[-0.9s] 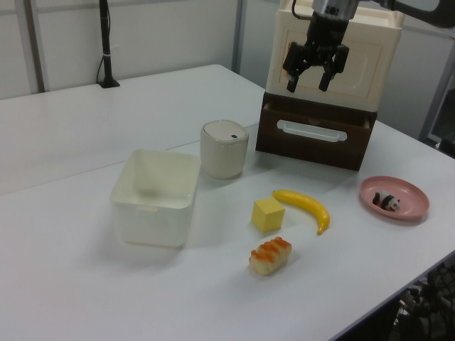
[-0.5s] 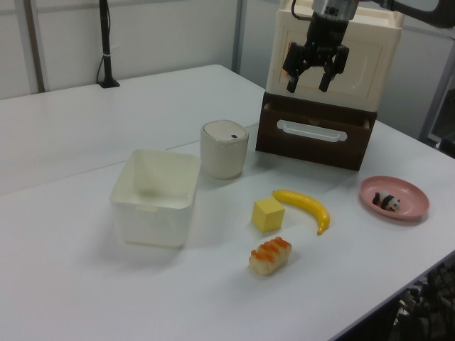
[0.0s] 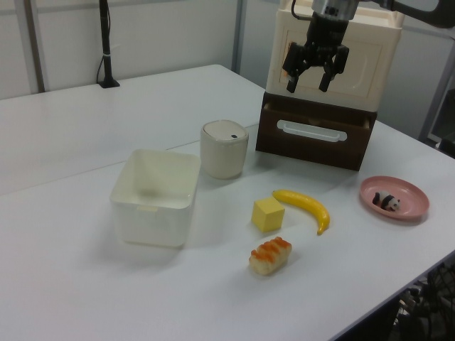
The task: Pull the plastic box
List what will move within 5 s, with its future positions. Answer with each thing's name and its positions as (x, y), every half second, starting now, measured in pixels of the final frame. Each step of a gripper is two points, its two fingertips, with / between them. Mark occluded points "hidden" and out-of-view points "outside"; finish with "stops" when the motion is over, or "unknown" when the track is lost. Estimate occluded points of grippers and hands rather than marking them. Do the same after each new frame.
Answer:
white plastic box: (155, 198) (155, 198) (155, 198) (155, 198) (155, 198) (155, 198) (156, 199) (168, 199) (180, 198) (196, 200) (204, 200)
gripper: (322, 91)/(291, 92) (317, 88)/(288, 89) (295, 91)/(280, 101) (246, 113)/(244, 129) (191, 145)/(188, 164) (181, 167)/(180, 187) (187, 178)/(188, 199) (201, 172)/(201, 192) (214, 174)/(213, 194) (229, 175)/(228, 195) (239, 174)/(239, 194)

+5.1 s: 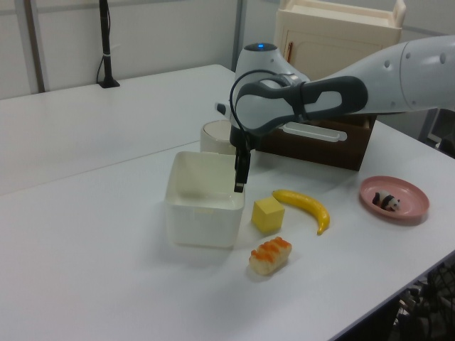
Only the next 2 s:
gripper: (239, 171)/(238, 191) (248, 144)/(232, 158) (309, 119)/(282, 128) (321, 110)/(290, 116) (324, 110)/(293, 115)

